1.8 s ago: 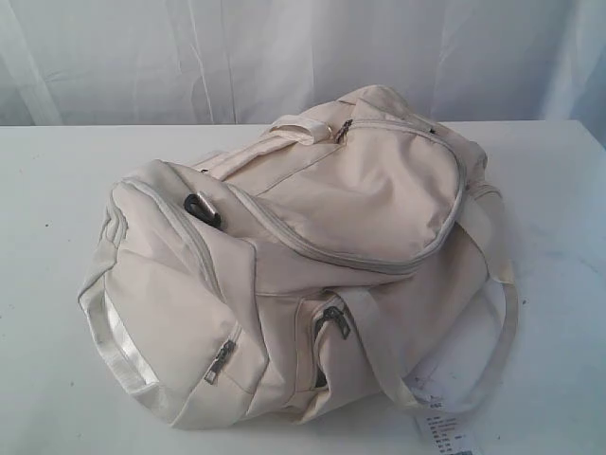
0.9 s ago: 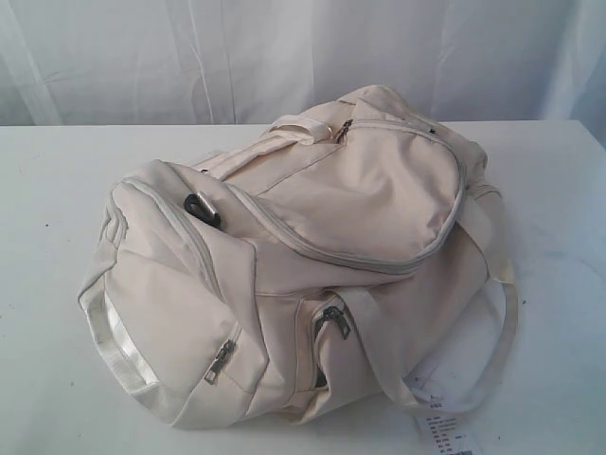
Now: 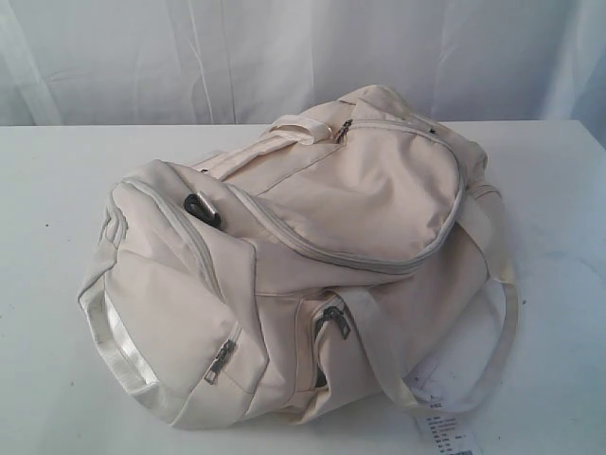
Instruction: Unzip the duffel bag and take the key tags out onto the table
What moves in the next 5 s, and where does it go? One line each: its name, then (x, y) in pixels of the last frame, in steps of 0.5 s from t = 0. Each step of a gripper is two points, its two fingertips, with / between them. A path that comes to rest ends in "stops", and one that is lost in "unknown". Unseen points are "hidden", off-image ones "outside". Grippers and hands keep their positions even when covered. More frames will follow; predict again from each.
cream duffel bag: (298, 264) (298, 264) (298, 264) (298, 264) (298, 264) (298, 264) (295, 264) (288, 269) (272, 288) stops
robot's left gripper: outside outside outside outside (80, 213)/(82, 213) (252, 181)/(255, 184) (313, 216)/(344, 264) (258, 307)/(261, 316) (180, 336)/(184, 354) (66, 204)/(70, 210) (55, 193)/(59, 195)
robot's right gripper: outside outside outside outside outside outside outside outside outside (367, 88)/(367, 88) (314, 143)/(322, 139)

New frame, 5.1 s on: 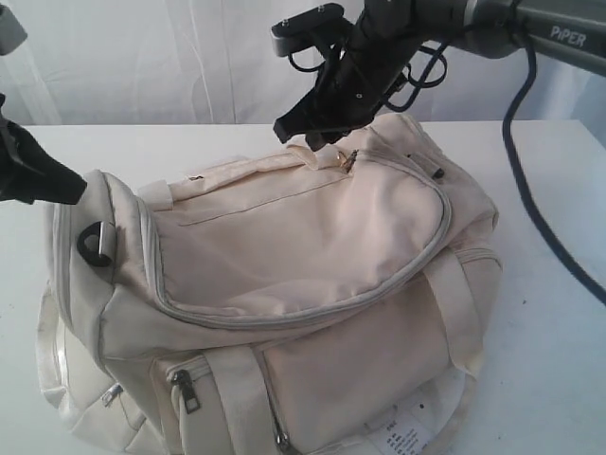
robot's left gripper: (80, 190)/(83, 190) (108, 180)/(110, 181) (110, 178)/(112, 178) stops
robot's right gripper: (307, 150)/(326, 142) (333, 172)/(359, 155) (339, 168)/(350, 161) (344, 143)/(345, 143) (361, 112)/(362, 112) (390, 118)/(392, 118) (413, 128)/(415, 127) (458, 160)/(459, 159) (504, 210)/(506, 209) (503, 249)/(505, 248) (476, 292)/(477, 291)

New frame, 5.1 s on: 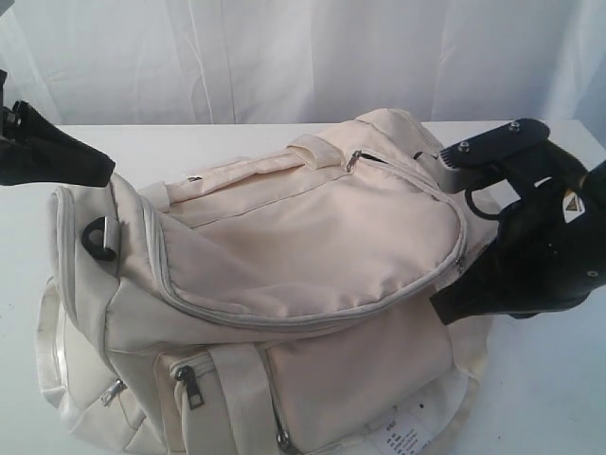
robot's left gripper: (111, 176)/(113, 176) (111, 176)/(113, 176) (111, 176)/(113, 177) (112, 175)/(114, 176) (115, 173)/(117, 174) (94, 166)/(96, 167) (75, 159)/(77, 160) (69, 162)/(72, 163) (53, 152)/(56, 153) (53, 152)/(56, 153) (60, 166)/(63, 167)
robot's right gripper: (471, 304)/(473, 303) (425, 341)/(426, 341) (378, 349)/(380, 348) (280, 397)/(282, 396) (174, 384)/(176, 382) (100, 324)/(102, 323) (77, 284)/(79, 283) (84, 222)/(86, 221) (95, 186)/(97, 186) (56, 228)/(96, 220) (114, 217)/(170, 180)

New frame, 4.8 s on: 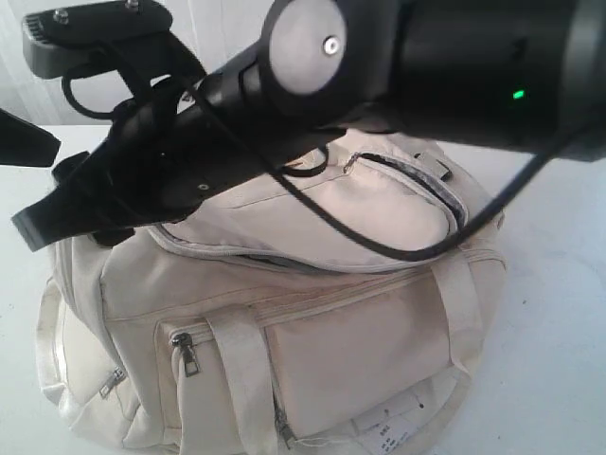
robot's left gripper: (53, 152)/(56, 153) (86, 204)/(88, 206) (101, 203)/(124, 220) (116, 227)/(132, 239) (120, 256)/(126, 267) (110, 219)/(112, 222) (96, 187)/(98, 191) (105, 150)/(108, 153) (94, 117)/(98, 120) (57, 91)/(106, 117) (10, 4)/(76, 35)
robot's right gripper: (59, 222)/(121, 193) (160, 246)/(209, 201) (170, 249)/(217, 204) (165, 241)/(212, 196) (165, 240)/(212, 196) (166, 293)/(213, 234) (176, 280)/(197, 254) (188, 271)/(191, 268) (189, 268)/(191, 265) (176, 313)/(226, 256) (240, 236)/(303, 183)

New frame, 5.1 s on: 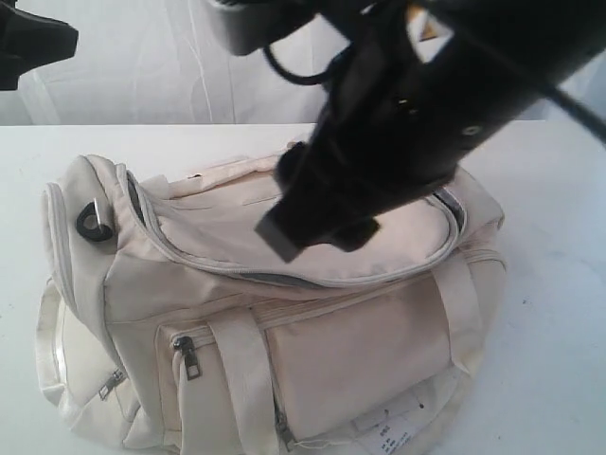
robot's left gripper: (13, 3)/(78, 34) (99, 139)/(116, 164) (105, 163)/(106, 167) (231, 195)/(238, 263) (264, 230)/(270, 257) (275, 144)/(277, 151) (132, 61)/(139, 66) (90, 72)/(150, 112) outside outside (53, 209)/(57, 213)
robot's right gripper: (292, 231)/(350, 181) (478, 173)/(495, 157) (539, 241)/(539, 241) (535, 247)/(535, 247) (532, 245)/(532, 245) (532, 244)/(532, 244) (531, 244)/(531, 243) (519, 237)/(519, 237) (520, 279)/(520, 279) (468, 194)/(468, 193) (402, 181)/(402, 181)

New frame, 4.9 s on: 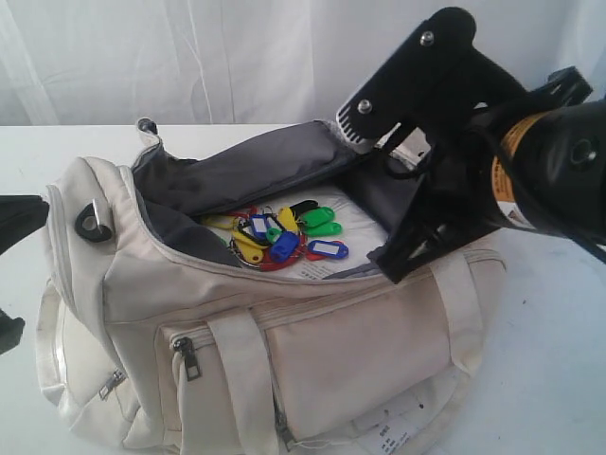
ring of colourful key tags: (276, 235) (276, 235) (276, 235) (276, 235) (276, 235) (276, 235) (276, 235) (276, 237) (286, 243) (305, 218) (317, 203)
robot's left gripper: (42, 207)/(47, 210) (58, 210)/(62, 213) (50, 204)/(54, 207) (24, 187)/(29, 191) outside/(2, 176) outside outside outside outside outside outside
robot's right gripper: (416, 177)/(416, 176) (397, 184)/(397, 184) (384, 196)/(384, 196) (404, 136)/(404, 136) (300, 217)/(300, 217) (241, 214)/(249, 211) (250, 223)/(307, 197) (260, 252)/(300, 237) (301, 246)/(313, 239) (315, 189)/(327, 183) (330, 134)/(341, 128)

